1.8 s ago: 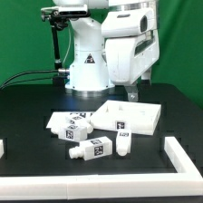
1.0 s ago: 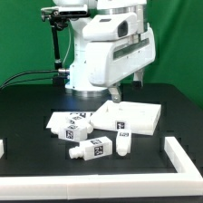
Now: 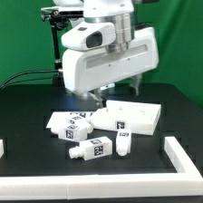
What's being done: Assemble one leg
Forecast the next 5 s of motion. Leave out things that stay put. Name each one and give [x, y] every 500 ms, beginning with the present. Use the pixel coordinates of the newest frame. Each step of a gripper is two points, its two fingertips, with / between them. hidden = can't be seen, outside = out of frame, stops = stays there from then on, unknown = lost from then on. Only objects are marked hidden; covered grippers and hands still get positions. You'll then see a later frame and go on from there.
white table leg with tags: [124, 142] [124, 142] [124, 142] [124, 142] [124, 142] [124, 142] [123, 139] [109, 126] [79, 114] [53, 117] [31, 126]
gripper: [103, 107]/[129, 97] [105, 110]/[132, 100] [111, 112]/[141, 107] [109, 113]/[140, 109] [112, 129]/[142, 129] [110, 139]/[140, 139] [119, 139]/[132, 139] [99, 112]/[112, 111] [83, 112]/[96, 110] [48, 114]/[61, 112] [19, 129]/[31, 128]

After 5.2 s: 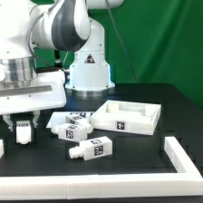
white table leg with tags: [23, 132] [23, 137] stops
gripper: [16, 130]/[29, 129] [17, 129]/[40, 126] [47, 127]/[75, 120] [52, 128]/[78, 120] [79, 136]/[102, 126] [75, 143]/[92, 134] [81, 147]/[95, 139] [81, 147]/[95, 139] [101, 141]/[116, 132] [94, 151]/[108, 141] [87, 153]/[102, 143]

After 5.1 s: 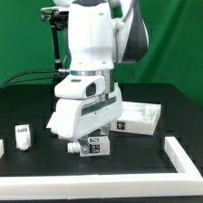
white table leg with tags: [90, 146] [79, 147] [67, 148] [57, 149] stops
gripper: [88, 152]/[101, 144] [77, 152]/[85, 147] [50, 154]/[62, 150] [48, 155]/[66, 149] [62, 134]/[90, 128] [87, 116]/[114, 112] [83, 112]/[111, 110] [85, 104]/[112, 103] [84, 106]/[109, 105] [87, 115]/[111, 115] [93, 116]/[106, 116]

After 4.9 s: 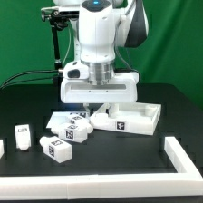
white square tabletop: [126, 117] [134, 114] [145, 92] [138, 99] [134, 100] [132, 121] [134, 140] [132, 149] [133, 156] [134, 159] [134, 159]
gripper: [92, 116]/[106, 116] [103, 113]/[105, 113] [109, 95]/[111, 95] [99, 104]/[102, 103] [89, 105]/[92, 104] [86, 123]/[89, 122] [88, 145]/[91, 144] [87, 149]/[90, 149] [90, 161]/[93, 161] [88, 162]/[93, 162] [72, 150]/[105, 149]

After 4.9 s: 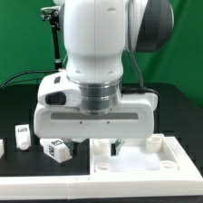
white table leg with tags: [57, 149] [57, 149] [57, 149] [57, 149] [57, 149] [57, 149] [57, 149] [57, 149] [56, 150] [58, 141] [68, 121]
gripper: [77, 154]/[109, 154] [59, 145]/[95, 143] [52, 147]/[86, 138] [54, 149]/[85, 139] [50, 142]/[80, 132] [43, 151]/[74, 142] [41, 153]/[73, 145] [41, 156]/[72, 148] [45, 156]/[69, 149] [51, 146]/[65, 142] [63, 118]/[78, 116]

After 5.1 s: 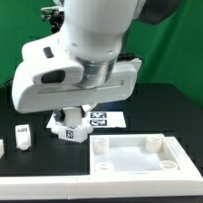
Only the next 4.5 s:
white table leg with tags: [71, 116] [113, 110] [129, 110] [134, 117] [138, 114] [165, 120] [167, 123] [168, 129] [169, 136] [171, 143]
gripper: [60, 120]/[75, 117] [104, 108]/[119, 107] [123, 106]/[138, 105] [127, 110]/[143, 109] [130, 106]/[147, 104] [162, 112]/[179, 110] [158, 114]/[175, 112] [147, 121]/[163, 120] [161, 124]/[178, 123] [165, 135]/[181, 134]

